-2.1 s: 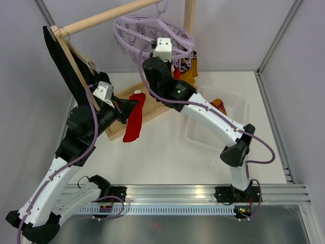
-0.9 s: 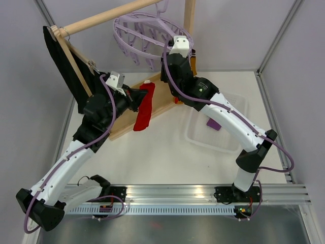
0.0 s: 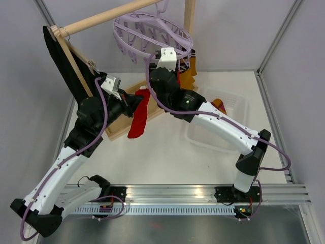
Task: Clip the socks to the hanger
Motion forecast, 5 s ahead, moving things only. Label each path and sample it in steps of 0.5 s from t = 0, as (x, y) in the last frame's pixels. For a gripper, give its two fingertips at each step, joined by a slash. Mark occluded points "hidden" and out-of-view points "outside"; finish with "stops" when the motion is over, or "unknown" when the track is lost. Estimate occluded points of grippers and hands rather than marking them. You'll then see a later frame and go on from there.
red sock with white pompom: (139, 113) (138, 113) (137, 114) (139, 111) (142, 108) (144, 100) (145, 90) (145, 85) (146, 81) stops
robot's left gripper: (143, 96)/(143, 96) (141, 94)/(141, 94) (141, 95)/(141, 95) (143, 95)/(143, 95) (146, 91)/(146, 91) (148, 88)/(148, 88) (146, 72)/(146, 72) (146, 62)/(146, 62) (149, 59)/(149, 59) stops
robot's right gripper: (157, 72)/(168, 72) (156, 68)/(169, 69) (161, 62)/(172, 63) (166, 62)/(169, 62) (170, 60)/(170, 60) (174, 62)/(174, 62) (178, 60)/(178, 60) (177, 60)/(180, 60) (176, 59)/(183, 58) (172, 60)/(180, 59) (169, 65)/(179, 63)

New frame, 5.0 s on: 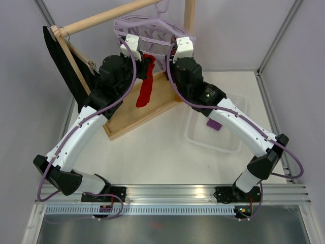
red sock with white pompom: (146, 81) (146, 81) (146, 81) (146, 81) (146, 81) (145, 82) (149, 94) (157, 112) (161, 103) (163, 98) (164, 95)
robot's left gripper: (150, 59)/(150, 59) (150, 59)/(150, 59) (150, 59)/(150, 59) (150, 59)/(150, 59) (150, 59)/(150, 59) (150, 59)/(150, 59) (150, 73)/(150, 73) (162, 96)/(162, 96) (165, 87)/(165, 87) (166, 81)/(166, 81) (167, 78)/(167, 78)

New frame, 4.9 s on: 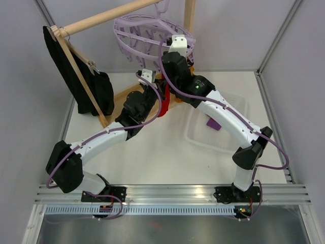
red sock with white pompom: (164, 95) (165, 95) (165, 94) (164, 93) (165, 93) (166, 93) (166, 92) (167, 88) (167, 84) (166, 85) (171, 85)
robot's left gripper: (167, 78)/(167, 78) (168, 78)/(168, 78) (167, 77)/(167, 77) (167, 76)/(167, 76) (167, 76)/(167, 76) (169, 76)/(169, 76) (169, 75)/(169, 75) (169, 73)/(170, 73) (164, 77)/(170, 78) (138, 69)/(149, 69) (128, 56)/(142, 55)
robot's right gripper: (169, 65)/(174, 64) (169, 65)/(174, 65) (169, 65)/(174, 65) (169, 65)/(174, 65) (169, 65)/(174, 65) (169, 65)/(174, 65) (169, 65)/(174, 65) (168, 64)/(179, 64) (172, 61)/(187, 61) (182, 58)/(198, 59) (184, 64)/(200, 65)

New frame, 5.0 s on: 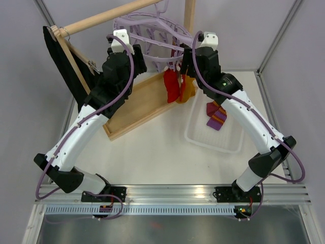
red sock with white pompom: (172, 85) (168, 84) (168, 85) (168, 85) (169, 86) (168, 85) (176, 82) (179, 82) stops
round lilac clip hanger: (154, 37) (153, 37) (153, 37) (153, 37) (151, 36) (147, 36) (150, 37) stops
robot's left gripper: (128, 56)/(142, 55) (120, 49)/(134, 46) (112, 42)/(126, 37) (116, 42)/(127, 38) (119, 48)/(125, 46) (118, 48)/(123, 46) (127, 54)/(129, 53) (138, 58)/(139, 57) (127, 62)/(133, 61) (123, 95)/(130, 96) (124, 101)/(131, 102)
robot's right gripper: (184, 63)/(200, 64) (184, 69)/(199, 70) (184, 68)/(200, 69) (184, 68)/(200, 69) (184, 63)/(200, 64) (187, 59)/(203, 60) (190, 56)/(206, 58) (193, 56)/(210, 58) (207, 64)/(225, 69) (219, 103)/(230, 107) (211, 118)/(221, 122)

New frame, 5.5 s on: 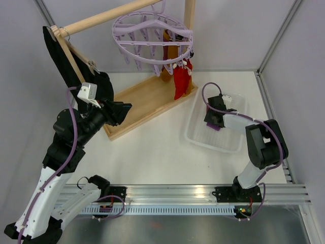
maroon, purple and orange striped sock: (216, 114) (214, 113) (214, 105) (214, 100) (213, 105) (212, 105) (201, 98) stops
robot's left gripper: (124, 102)/(131, 104) (126, 103)/(133, 104) (137, 102)/(143, 105) (149, 98)/(154, 102) (149, 97)/(155, 99) (149, 96)/(156, 99) (183, 101)/(189, 105) (188, 95)/(194, 100) (195, 91)/(202, 97) (197, 87)/(204, 92) (198, 84)/(204, 89)
robot's right gripper: (208, 120)/(217, 123) (213, 121)/(213, 121) (220, 97)/(220, 97) (222, 89)/(222, 89) (219, 94)/(219, 94) (218, 93)/(218, 93) (208, 86)/(208, 86) (205, 81)/(205, 81) stops

